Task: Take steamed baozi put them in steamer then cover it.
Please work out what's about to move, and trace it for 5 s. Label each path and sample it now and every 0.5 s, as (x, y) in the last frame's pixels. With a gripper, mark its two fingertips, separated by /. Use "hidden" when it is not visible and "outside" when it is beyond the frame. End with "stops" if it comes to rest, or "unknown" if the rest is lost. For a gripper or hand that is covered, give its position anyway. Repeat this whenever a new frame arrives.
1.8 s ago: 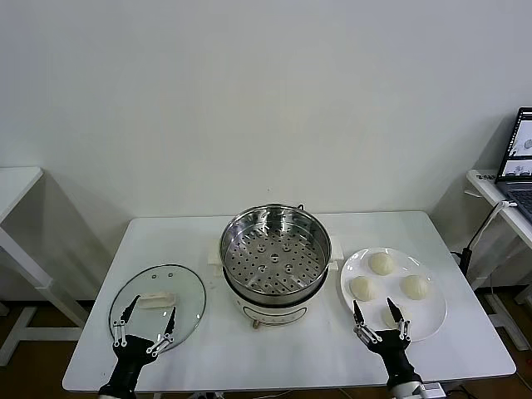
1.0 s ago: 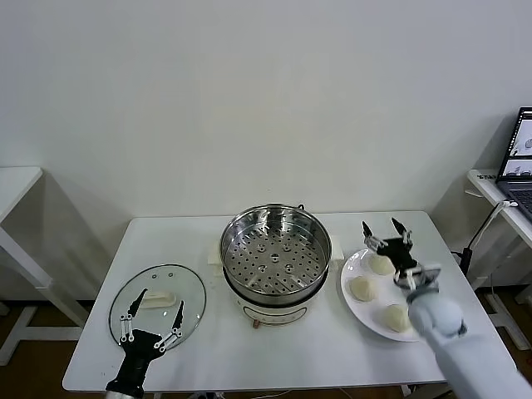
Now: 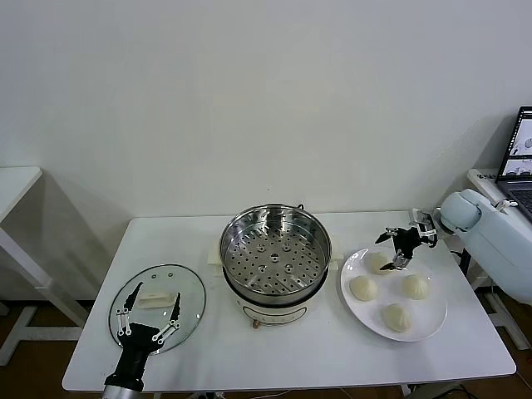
white baozi: (381, 263) (380, 263) (379, 261) (362, 234) (323, 211) (290, 218) (278, 230) (273, 235) stops
robot's left gripper: (140, 285)/(179, 296) (138, 286)/(178, 297) (137, 286)/(177, 297) (138, 283)/(178, 293) (138, 279)/(179, 289) (140, 277)/(180, 288) (139, 276)/(179, 287) (135, 273)/(176, 283) (139, 274)/(180, 285) stops
robot's right gripper: (385, 247)/(390, 273) (386, 250)/(393, 276) (383, 252)/(390, 273) (359, 219)/(373, 238) (306, 198)/(328, 209) (279, 220)/(302, 225) (268, 232)/(292, 237) (264, 227)/(294, 234) (320, 207)/(342, 231) (366, 251)/(381, 278) (368, 273)/(380, 300)

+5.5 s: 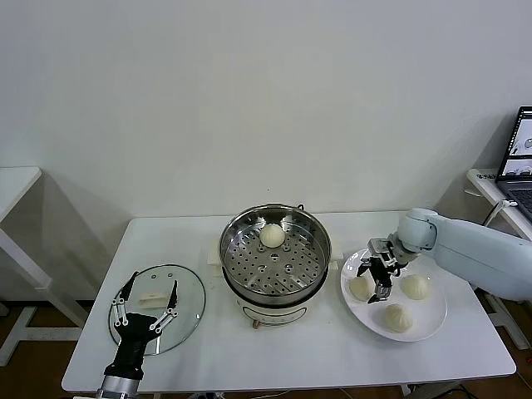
white baozi: (363, 288) (355, 263) (347, 237) (318, 225) (272, 240) (254, 255) (251, 258) (249, 261) stops
robot's left gripper: (134, 274)/(176, 283) (133, 273)/(175, 282) (133, 271)/(175, 281) (134, 267)/(176, 277) (132, 267)/(174, 276) (128, 266)/(170, 275) (126, 267)/(169, 275) (129, 268)/(171, 277) (133, 271)/(174, 280) stops
robot's right gripper: (363, 277)/(373, 304) (364, 277)/(373, 298) (363, 236)/(374, 256) (309, 213)/(321, 233) (265, 236)/(275, 255) (251, 250)/(261, 269) (246, 246)/(259, 273) (296, 214)/(311, 242) (378, 250)/(396, 279) (393, 289)/(411, 319) (393, 302)/(410, 332)

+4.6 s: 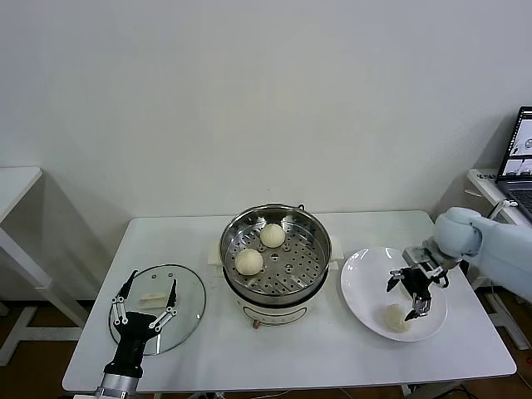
white baozi: (397, 318) (397, 318) (397, 318) (378, 269) (335, 242) (297, 256) (288, 274) (286, 279) stops
robot's right gripper: (393, 293)/(410, 323) (393, 303)/(410, 332) (394, 306)/(408, 331) (377, 264)/(393, 287) (322, 222)/(345, 238) (284, 259)/(311, 261) (279, 278)/(306, 274) (278, 283)/(306, 276) (277, 267)/(310, 263) (337, 211)/(362, 234) (403, 235)/(417, 263)

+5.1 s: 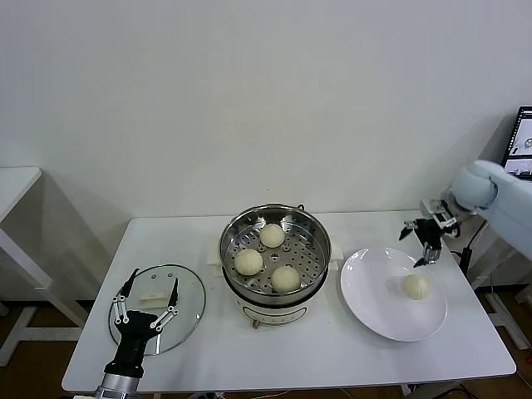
white baozi: (415, 287) (415, 287) (415, 287) (413, 282) (382, 237) (330, 225) (311, 236) (306, 248) (307, 253) stops
robot's left gripper: (136, 271)/(177, 281) (135, 272)/(176, 282) (133, 273)/(174, 282) (131, 271)/(173, 280) (135, 270)/(177, 280) (136, 269)/(177, 279) (133, 268)/(175, 278) (132, 268)/(174, 278) (131, 268)/(173, 277) (127, 265)/(170, 275) (125, 258)/(166, 270)
robot's right gripper: (407, 243)/(420, 271) (412, 269)/(423, 296) (416, 277)/(425, 303) (414, 272)/(422, 294) (379, 227)/(389, 249) (327, 217)/(340, 238) (310, 229)/(323, 250) (306, 241)/(318, 261) (305, 240)/(320, 264) (289, 229)/(303, 257) (285, 162)/(278, 195)

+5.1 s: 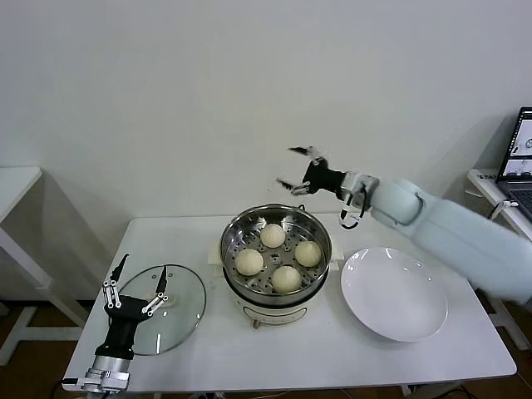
glass lid with white handle: (157, 309) (157, 309) (157, 309) (157, 309) (157, 309) (157, 309) (156, 309) (151, 304) (143, 283) (158, 237) (229, 237)
robot's left gripper: (125, 257)/(166, 269) (130, 265)/(160, 281) (139, 288)/(156, 307) (142, 291)/(155, 309) (143, 284)/(155, 301) (147, 279)/(158, 296) (150, 277)/(159, 291) (153, 283)/(155, 287) (133, 263)/(135, 265) (146, 213)/(149, 215) (223, 205)/(224, 209)
robot's right gripper: (296, 149)/(282, 180) (379, 167)/(347, 180) (418, 229)/(384, 231) (419, 249)/(385, 249) (419, 256)/(385, 256) (419, 259)/(385, 258) (418, 260)/(384, 260) (419, 259)/(385, 258) (416, 258)/(382, 257) (414, 253)/(380, 253) (411, 255)/(377, 254)

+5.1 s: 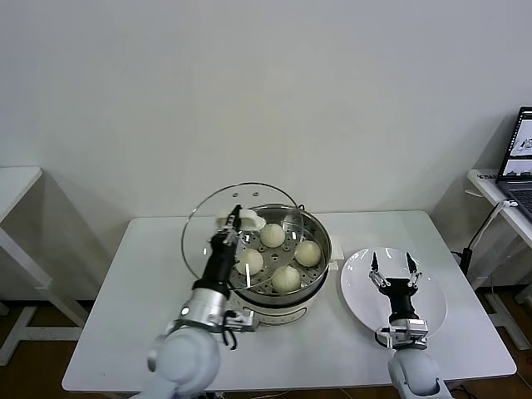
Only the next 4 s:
glass lid with white handle: (243, 237) (266, 240) (277, 247) stops
robot's left gripper: (235, 206)/(236, 210) (267, 210)/(268, 213) (281, 217)/(281, 220) (285, 219)/(285, 222) (282, 222)/(282, 225) (281, 222)/(280, 225) (279, 222)/(279, 227) (278, 218)/(278, 237) (260, 218)/(265, 243)

